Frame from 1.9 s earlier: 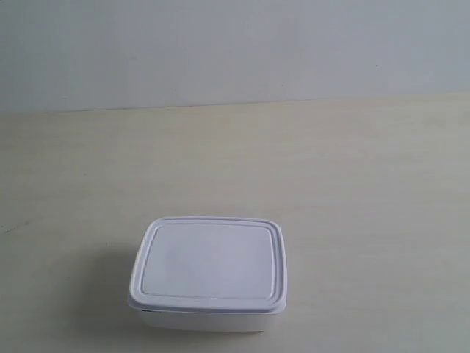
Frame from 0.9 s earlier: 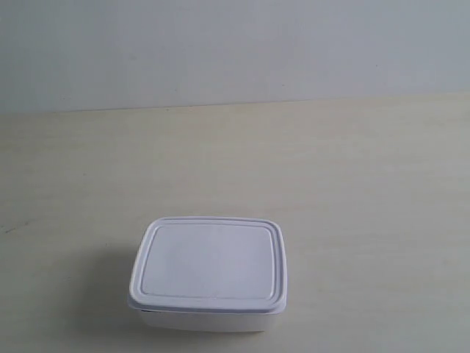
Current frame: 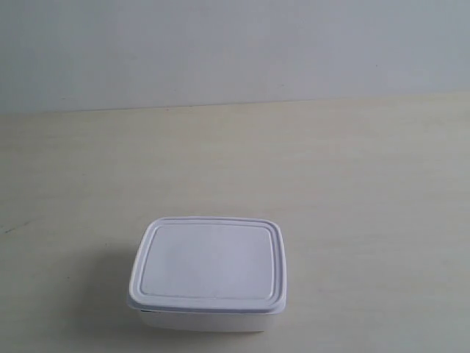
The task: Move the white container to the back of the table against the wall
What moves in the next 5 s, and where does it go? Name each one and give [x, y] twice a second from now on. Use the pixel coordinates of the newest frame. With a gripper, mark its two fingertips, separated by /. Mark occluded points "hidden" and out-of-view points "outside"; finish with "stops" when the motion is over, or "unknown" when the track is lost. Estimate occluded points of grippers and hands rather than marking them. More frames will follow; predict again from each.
white lidded container: [209, 274] [209, 274] [209, 274] [209, 274] [209, 274] [209, 274] [209, 274] [207, 271] [205, 263] [199, 240] [201, 230]
robot's left gripper: outside outside outside outside [127, 216]/[127, 217] [180, 331]/[180, 331] outside [157, 331]/[157, 331] [149, 317]/[150, 317] [142, 278]/[142, 278] [141, 244]/[142, 244]
robot's right gripper: outside outside outside outside [416, 134]/[417, 134] [297, 286]/[298, 285] [286, 338]/[287, 338] [279, 330]/[281, 330] [275, 313]/[276, 313] [258, 287]/[259, 286] [252, 273]/[253, 273]

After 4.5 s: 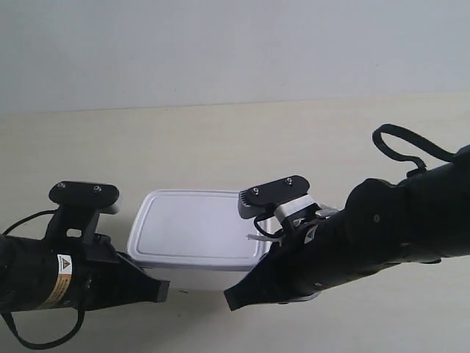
white lidded container: [199, 240] [201, 230] [203, 220] [205, 213] [206, 211] [207, 209] [208, 204] [208, 193] [209, 186] [211, 181] [213, 176]
robot's left gripper: [142, 278]/[142, 278] [141, 244]/[142, 244] [150, 247]/[151, 247] [153, 254]/[154, 254] [159, 247]/[159, 247] [161, 239]/[162, 239] [167, 242]/[168, 242] [160, 221]/[161, 221] [153, 217]/[154, 217] [164, 221]/[165, 221] [169, 206]/[169, 206]
robot's right gripper: [258, 287]/[259, 286] [252, 273]/[253, 273] [241, 259]/[242, 259] [233, 253]/[234, 253] [234, 256]/[235, 256] [233, 252]/[235, 251] [231, 244]/[232, 244] [221, 237]/[222, 237] [235, 224]/[236, 224] [233, 218]/[234, 217] [233, 215]/[234, 214]

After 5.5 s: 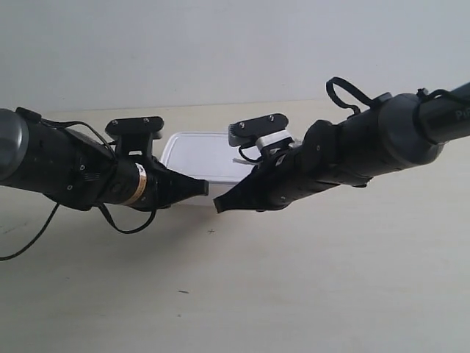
white lidded container: [216, 169] [221, 160] [225, 151] [229, 143] [231, 138] [233, 133] [235, 128] [237, 125] [236, 123] [235, 121] [235, 119]
robot's left gripper: [177, 195]/[178, 195] [187, 188]/[188, 188] [181, 180]/[181, 180] [189, 162]/[189, 162] [200, 159]/[201, 159] [197, 153]/[197, 153] [189, 147]/[190, 147] [210, 157]/[210, 157] [212, 145]/[212, 145] [209, 139]/[210, 139] [207, 136]/[208, 136]
robot's right gripper: [243, 201]/[244, 200] [232, 195]/[232, 195] [243, 185]/[244, 185] [245, 174]/[246, 173] [259, 168]/[259, 167] [260, 159]/[260, 159] [256, 156]/[256, 156] [254, 150]/[254, 149] [257, 153]/[258, 152] [252, 147]/[252, 146] [252, 141]/[253, 141]

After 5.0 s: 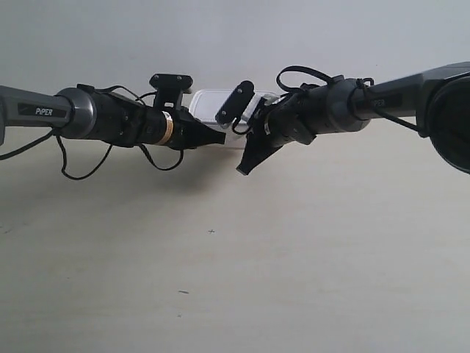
white lidded container: [235, 119] [236, 115] [236, 111] [236, 109] stops
robot's left gripper: [207, 137]/[207, 137] [213, 135]/[214, 135] [211, 132]/[211, 132] [210, 130]/[210, 130] [205, 125]/[206, 125] [209, 130]/[209, 130] [212, 124]/[212, 125] [197, 123]/[198, 123] [184, 137]/[185, 137] [158, 115]/[158, 115] [125, 101]/[125, 101]
robot's right gripper: [253, 142]/[253, 141] [250, 141]/[250, 140] [249, 136]/[250, 136] [248, 128]/[248, 128] [253, 131]/[253, 130] [254, 131]/[254, 130] [252, 131]/[253, 130] [251, 132]/[252, 131] [256, 140]/[256, 139] [278, 117]/[279, 116] [362, 55]/[363, 55]

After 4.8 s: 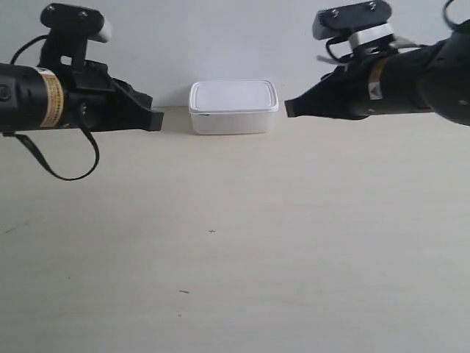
robot's left gripper: [148, 102]/[148, 102] [56, 107]/[57, 107] outside outside outside outside outside outside outside outside outside
robot's right gripper: [315, 97]/[316, 97] outside outside outside outside outside stops

